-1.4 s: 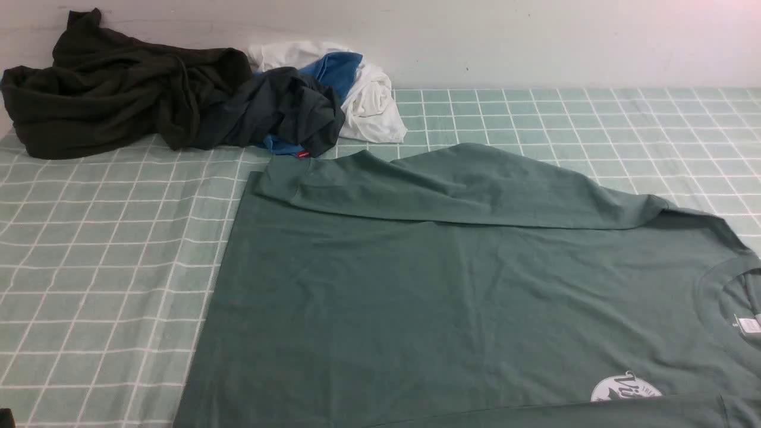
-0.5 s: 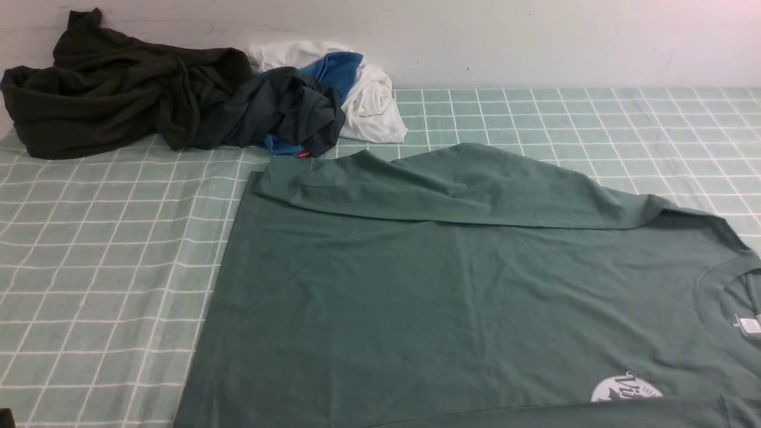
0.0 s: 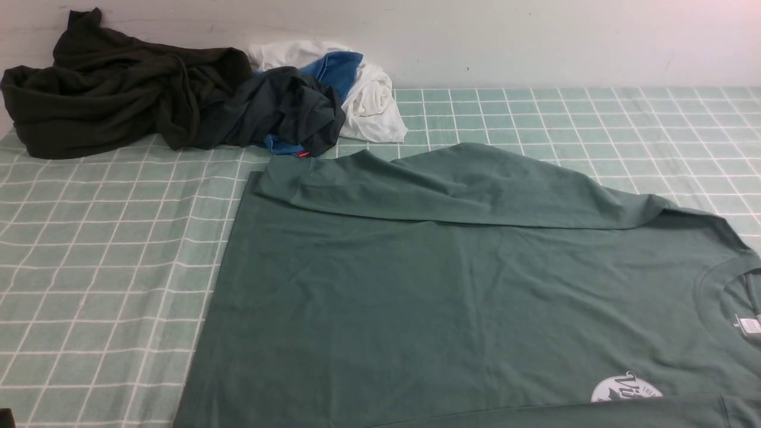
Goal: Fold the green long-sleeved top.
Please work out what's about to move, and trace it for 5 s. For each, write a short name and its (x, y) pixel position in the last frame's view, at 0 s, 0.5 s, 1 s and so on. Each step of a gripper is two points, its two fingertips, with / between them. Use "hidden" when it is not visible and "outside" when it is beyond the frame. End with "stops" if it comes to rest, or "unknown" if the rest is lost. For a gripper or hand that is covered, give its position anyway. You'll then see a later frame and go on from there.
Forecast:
robot's left gripper: (7, 425)/(7, 425) (7, 425)/(7, 425) (7, 425)/(7, 425) (52, 418)/(52, 418) (74, 395)/(74, 395) (77, 369)/(77, 369) (35, 344)/(37, 346) outside outside (223, 425)/(224, 426) (275, 257)/(276, 257)
robot's right gripper: outside outside outside outside outside outside (733, 328)/(733, 328) outside (687, 415)/(687, 415) (686, 403)/(686, 403) (730, 360)/(730, 360)

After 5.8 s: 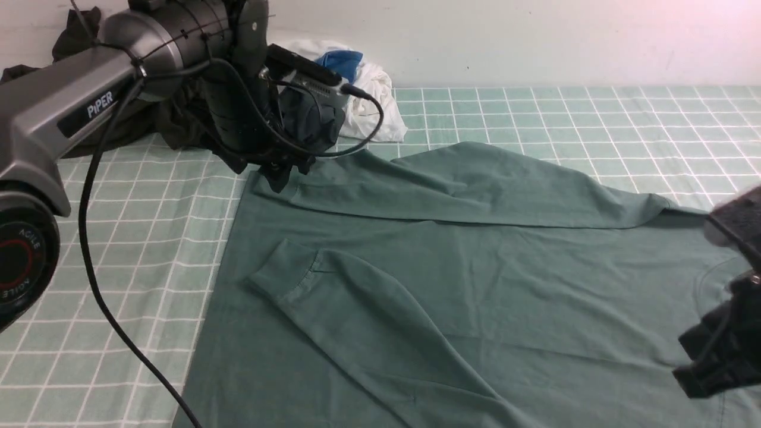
green long-sleeved top: (473, 315) (473, 315) (473, 315) (473, 312) (472, 320) (470, 326) stops
robot's left gripper: (247, 169)/(279, 186) (250, 174)/(280, 184) (267, 184)/(281, 188) (307, 122)/(309, 122) (248, 183)/(250, 183) (206, 369)/(231, 383) outside outside outside outside outside
robot's right gripper: (696, 345)/(696, 345) (612, 244)/(612, 244) (609, 257)/(609, 257) (616, 273)/(616, 273) (666, 259)/(666, 259) (671, 335)/(671, 335) outside outside outside outside outside

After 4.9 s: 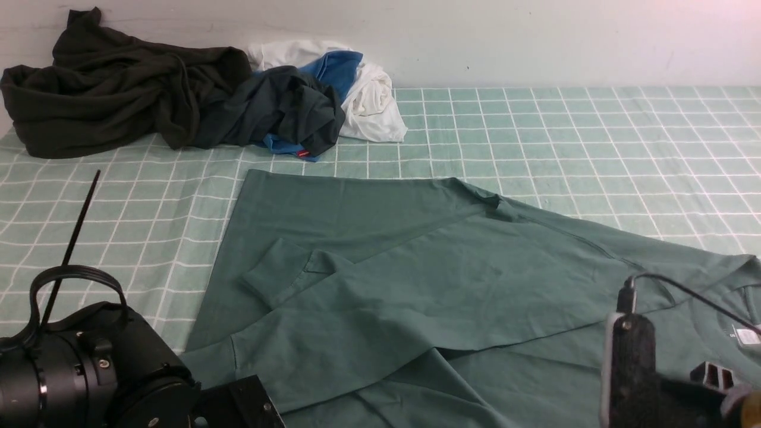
green long-sleeved top: (466, 329) (466, 329) (461, 309) (452, 275) (445, 249) (446, 252) (447, 254) (448, 254) (448, 254) (414, 242) (376, 234)
robot's left gripper: outside outside outside (194, 244)/(194, 245) (237, 161)/(238, 162) (223, 133)/(249, 151) (230, 219)/(235, 221) (229, 297)/(229, 297) (225, 289)/(225, 289) (154, 173)/(154, 173) outside
robot's right gripper: outside outside outside (607, 245)/(607, 242) (556, 184)/(557, 182) (565, 139)/(589, 122) (687, 216)/(722, 209) (738, 283)/outside (739, 288)/(751, 288) (731, 123)/(737, 122) (338, 135)/(342, 132)

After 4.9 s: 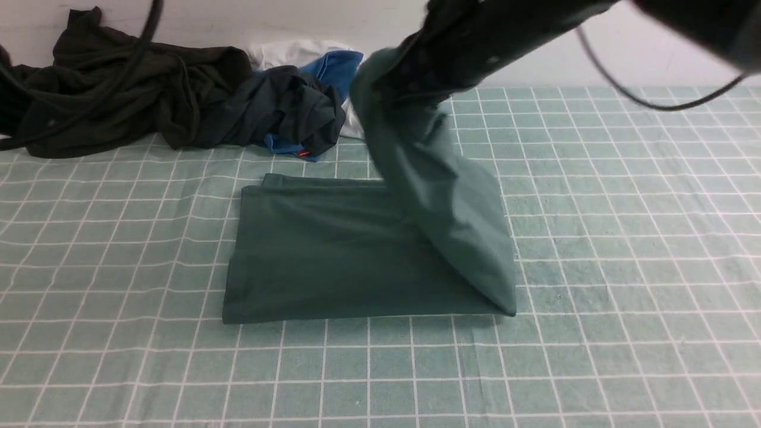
green long-sleeved top: (379, 229) (365, 251) stops
robot's left gripper: (21, 112)/(21, 112) outside outside outside outside stops
robot's right gripper: (391, 95)/(396, 93) (236, 188)/(268, 174) (347, 132)/(363, 119) (377, 213)/(378, 213) (310, 304)/(310, 304) (400, 170)/(400, 170) (648, 257)/(648, 257) (716, 298)/(716, 298) outside outside outside

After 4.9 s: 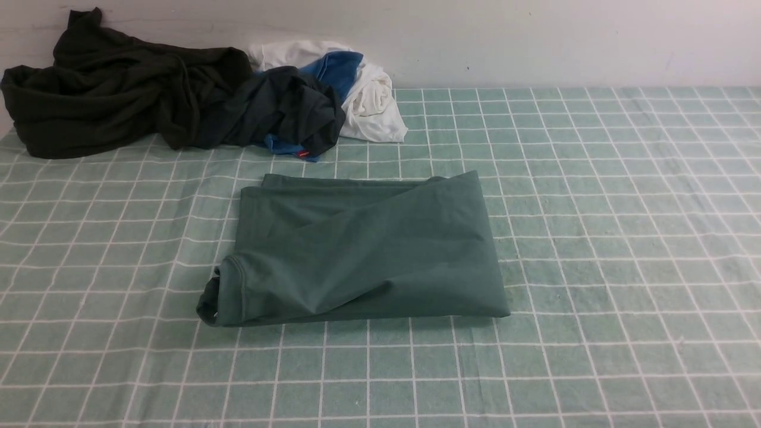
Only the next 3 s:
robot's left gripper: outside outside outside outside (1, 423)/(1, 423) stops

